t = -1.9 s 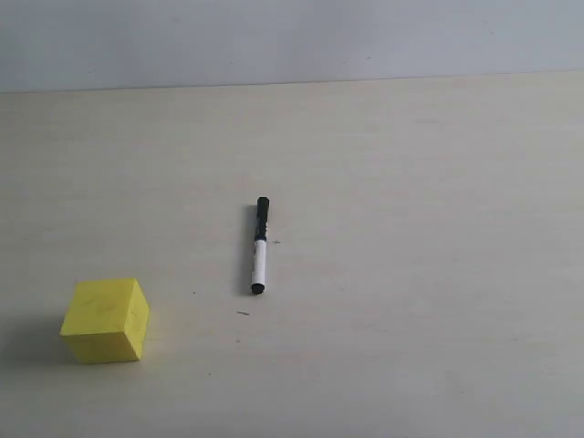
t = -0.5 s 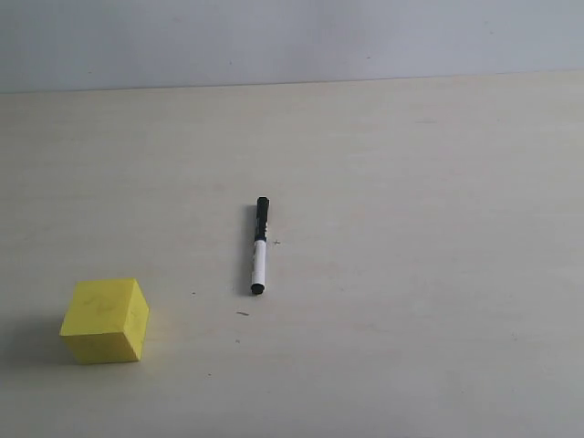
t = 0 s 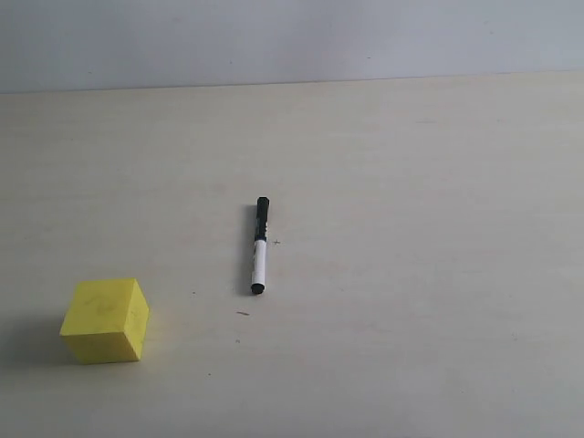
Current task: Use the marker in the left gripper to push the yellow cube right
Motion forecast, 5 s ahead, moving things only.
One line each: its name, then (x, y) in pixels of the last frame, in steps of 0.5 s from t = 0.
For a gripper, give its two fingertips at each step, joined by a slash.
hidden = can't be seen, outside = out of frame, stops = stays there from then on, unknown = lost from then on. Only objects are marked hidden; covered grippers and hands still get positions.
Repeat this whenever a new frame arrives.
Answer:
black and white marker: (260, 245) (260, 245) (260, 245) (260, 245) (260, 245) (260, 245) (262, 234) hidden (4, 250) (1, 281) (2, 312)
robot's left gripper: outside (136, 205)/(136, 205) (230, 254)/(272, 261) (243, 266)/(284, 270) (243, 267)/(284, 271) (246, 277)/(276, 281) (252, 271)/(269, 273) outside outside outside outside

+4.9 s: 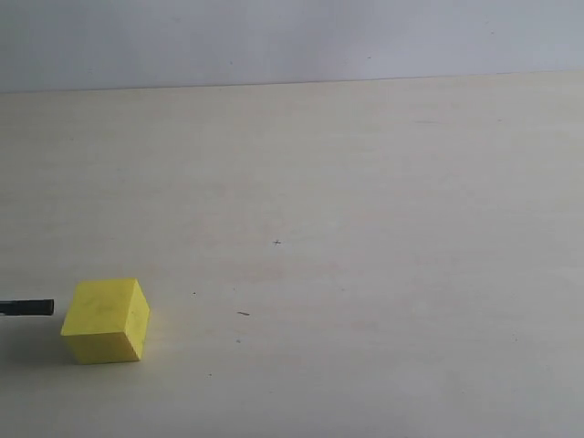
black and white marker: (0, 308) (11, 328) (37, 329) (64, 322) (93, 292) (128, 297) (143, 299) (159, 300) (178, 308) (194, 315) (175, 311)
yellow cube: (105, 320) (105, 320) (163, 310) (209, 302) (209, 302) (213, 302) (240, 304) (267, 305) (287, 307) (297, 309) (297, 309)
robot's left gripper: outside outside outside (2, 317)/outside (26, 290)/(23, 310) (89, 291)/(84, 312) (79, 292)/(74, 313) (120, 293)/(115, 313) (154, 309)/(148, 330) (142, 305)/(136, 326) (120, 306)/(117, 326)

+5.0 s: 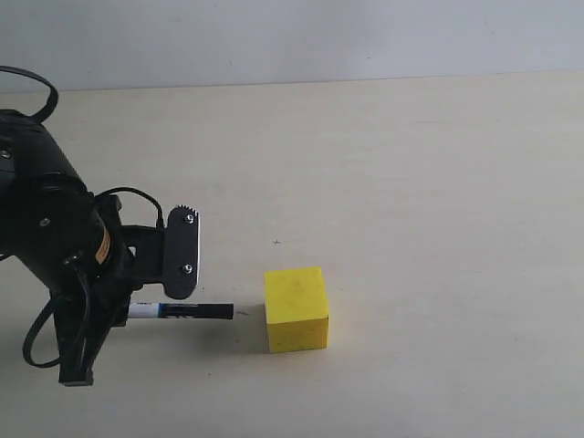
black and white marker: (175, 311) (233, 300) (280, 294) (313, 295) (345, 296) (368, 320) (320, 275) (274, 252) (260, 246) (264, 247) (259, 240)
yellow cube: (297, 309) (358, 315) (405, 316) (430, 309) (456, 302) (475, 306) stops
robot's left gripper: (120, 306)/(117, 326) (136, 302)/(135, 323) (176, 293)/(177, 314) (299, 297)/(303, 318) (288, 300)/(292, 320) (311, 321)/(314, 343) (297, 306)/(301, 327) (234, 269)/(253, 273) (254, 278)/(273, 276) (260, 284)/(278, 281) (257, 279)/(275, 276)

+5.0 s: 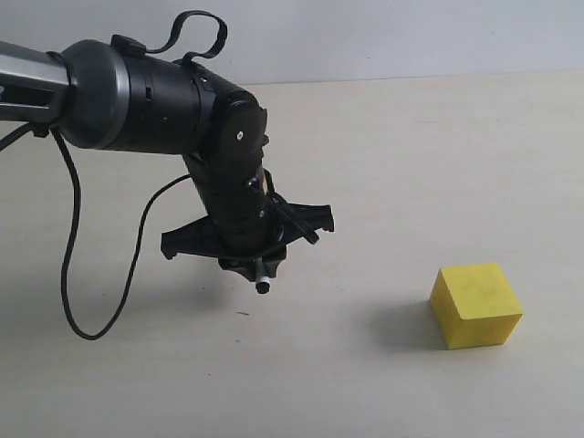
black and white marker: (259, 240) (264, 252) (267, 254) stops
robot's left gripper: (257, 279)/(275, 276) (260, 289)/(279, 286) (258, 288)/(284, 284) (258, 288)/(283, 285) (261, 227)/(287, 228) (258, 190)/(259, 190) (189, 228)/(189, 228) (174, 213)/(175, 213) outside outside outside

